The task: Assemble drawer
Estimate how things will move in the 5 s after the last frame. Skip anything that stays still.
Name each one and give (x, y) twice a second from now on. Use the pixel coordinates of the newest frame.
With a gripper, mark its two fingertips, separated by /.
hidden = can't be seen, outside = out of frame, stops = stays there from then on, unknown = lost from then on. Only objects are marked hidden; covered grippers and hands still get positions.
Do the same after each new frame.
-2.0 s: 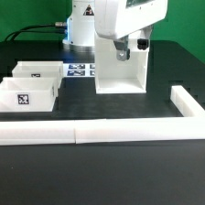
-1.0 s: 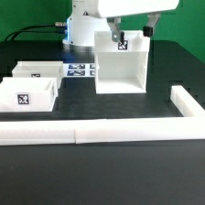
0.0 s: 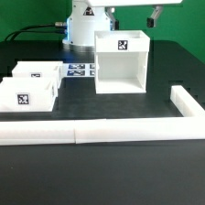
white drawer housing: (122, 62) (122, 62) (122, 62) (122, 62) (122, 62) (122, 67) (121, 75) (125, 82) (130, 82) (135, 80) (143, 79)
gripper: (118, 28)/(147, 27) (118, 31)/(148, 29) (129, 36)/(158, 34) (135, 43)/(154, 42) (143, 43)/(145, 43) (143, 43)/(145, 43) (146, 53)/(148, 53) (153, 61)/(155, 60) (154, 60)/(156, 60) (161, 62)/(164, 62) (164, 61)/(166, 61)

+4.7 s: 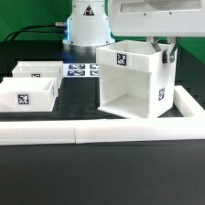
white drawer housing: (137, 79) (146, 79) (152, 80) (160, 85) (165, 89) stops
gripper: (163, 61)/(165, 62) (161, 62)/(163, 63) (163, 63)/(164, 63) (171, 70)/(171, 71) (174, 75)/(175, 76) (170, 71)/(183, 80) (165, 67)/(187, 78) (163, 56)/(190, 65) (136, 45)/(177, 46) (98, 42)/(137, 37) (56, 53)/(93, 50)

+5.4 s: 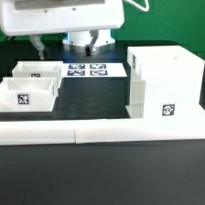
white drawer with knob: (26, 94) (26, 94) (27, 94) (28, 94) (30, 94) (30, 94) (45, 79) (47, 81) (63, 93) (71, 96) (83, 100)
gripper: (50, 56)/(87, 54) (33, 76)/(65, 75) (36, 90)/(68, 90) (41, 96)/(71, 95) (55, 95)/(57, 95) (55, 95)/(57, 95) (71, 82)/(73, 81) (72, 81)/(74, 81) (79, 88)/(81, 87) (77, 89)/(78, 88) (81, 92)/(81, 91)

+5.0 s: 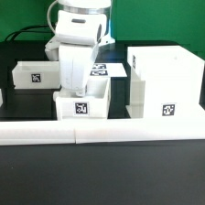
white drawer with knob: (83, 100) (85, 100) (96, 103) (102, 105) (105, 105) (108, 106) (112, 106) (114, 106) stops
gripper: (81, 92)/(81, 91) (82, 94)/(82, 94) (84, 97)/(85, 96) (89, 100)/(89, 99) (100, 100)/(99, 99) (100, 101)/(100, 100) (100, 101)/(100, 100) (102, 101)/(102, 100) (104, 101)/(104, 100) stops

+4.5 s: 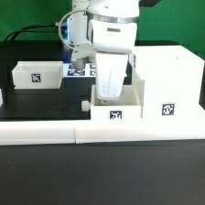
white drawer housing: (167, 89) (166, 88) (166, 88) (164, 87) (159, 85) (156, 88) (161, 88) (162, 87) (163, 87) (166, 87) (165, 88)
white drawer with knob: (115, 107) (115, 107) (115, 106) (110, 104) (101, 101) (108, 105) (112, 105) (114, 105) (115, 105) (118, 105) (117, 106)
gripper: (104, 101)/(104, 100) (105, 102)/(105, 101) (104, 102)/(104, 101) (106, 102)/(106, 101) (93, 96)/(93, 95) (99, 101)/(99, 100) (103, 101)/(103, 101) (107, 101)/(107, 100) (107, 101)/(107, 100) (108, 102)/(108, 101) (107, 100)/(107, 94)

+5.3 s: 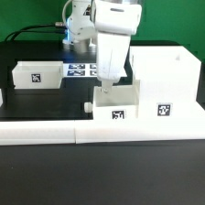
white drawer with knob: (117, 107) (117, 107) (117, 107) (117, 107) (124, 105) (126, 106) (125, 107) (125, 107) (125, 107) (136, 107) (143, 107)
gripper: (105, 91)/(106, 79) (72, 83)/(73, 71) (65, 94)/(65, 80) (68, 104)/(68, 88) (83, 107)/(84, 90) (88, 108)/(92, 90) (86, 109)/(87, 91) (86, 109)/(84, 89) (85, 107)/(81, 87) (107, 107)/(103, 87) (112, 106)/(109, 86)

